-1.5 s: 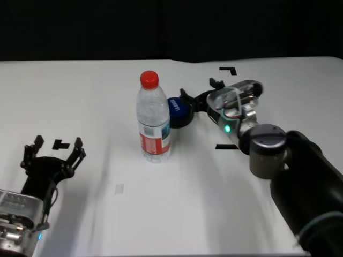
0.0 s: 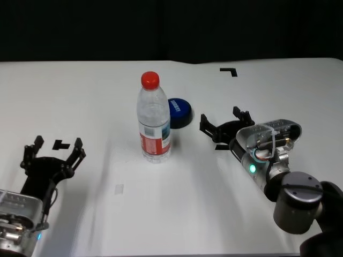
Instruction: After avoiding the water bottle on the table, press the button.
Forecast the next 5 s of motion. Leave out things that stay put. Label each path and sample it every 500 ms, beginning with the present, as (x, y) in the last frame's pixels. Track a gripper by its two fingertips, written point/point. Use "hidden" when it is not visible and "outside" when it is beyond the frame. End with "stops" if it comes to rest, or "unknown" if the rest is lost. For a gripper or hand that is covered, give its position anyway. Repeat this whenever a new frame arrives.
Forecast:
robot's right gripper: (203, 111)/(234, 104) (206, 116)/(237, 109) (206, 124)/(238, 117) (202, 136)/(233, 127) (197, 142)/(229, 132) stops

